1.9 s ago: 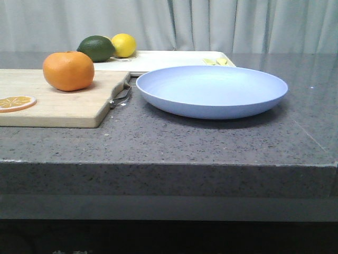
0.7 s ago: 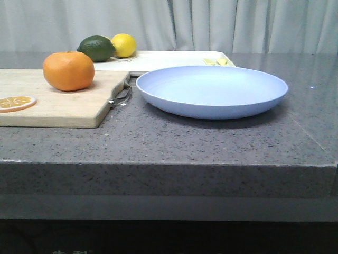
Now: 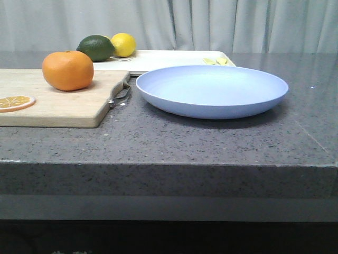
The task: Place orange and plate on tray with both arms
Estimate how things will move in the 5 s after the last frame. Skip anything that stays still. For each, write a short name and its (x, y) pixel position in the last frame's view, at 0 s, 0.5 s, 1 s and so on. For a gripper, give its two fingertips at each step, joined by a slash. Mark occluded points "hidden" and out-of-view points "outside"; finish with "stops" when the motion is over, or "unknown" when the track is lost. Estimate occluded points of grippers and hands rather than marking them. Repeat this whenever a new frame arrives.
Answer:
whole orange: (69, 71) (69, 71) (69, 71) (69, 71) (69, 71) (69, 71) (68, 71) (70, 63) (141, 37) (186, 60) (200, 77)
robot's left gripper: outside outside outside outside outside (90, 69)/(127, 70) (101, 109)/(135, 113) (100, 116)/(130, 120) (166, 73)/(197, 76) (229, 108)/(263, 115) (228, 111)/(271, 121)

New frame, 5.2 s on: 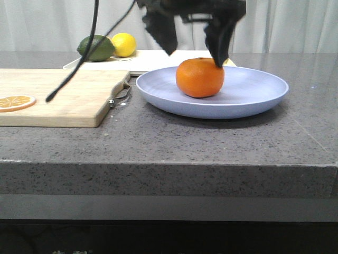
whole orange: (200, 78) (200, 78) (200, 78) (200, 78) (200, 78) (200, 78) (200, 78) (199, 78) (196, 73) (174, 34) (153, 22)
light blue plate: (212, 92) (212, 92) (212, 92) (212, 92) (212, 92) (212, 92) (212, 92) (212, 92) (212, 86) (198, 43) (174, 31)
robot's left gripper: (222, 87)/(261, 97) (241, 54)/(242, 54) (179, 40)/(179, 40) outside outside stops
robot's right gripper: outside outside outside outside outside outside (282, 50)/(315, 55) (271, 78)/(285, 80) (274, 71)/(278, 72) (264, 11)/(266, 12) (219, 28)/(221, 30)

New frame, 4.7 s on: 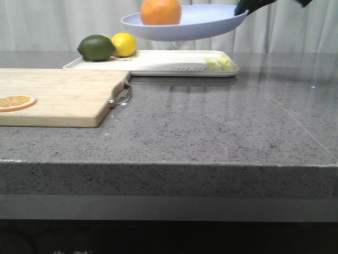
whole orange: (161, 13) (147, 28) (136, 42) (136, 52) stops
light blue plate: (185, 23) (166, 37) (152, 50) (156, 57) stops
robot's right gripper: (242, 11)/(245, 12) (211, 43)/(213, 45) (193, 46)/(195, 48) (200, 43)/(208, 48) (222, 25)/(225, 26) outside outside outside outside stops

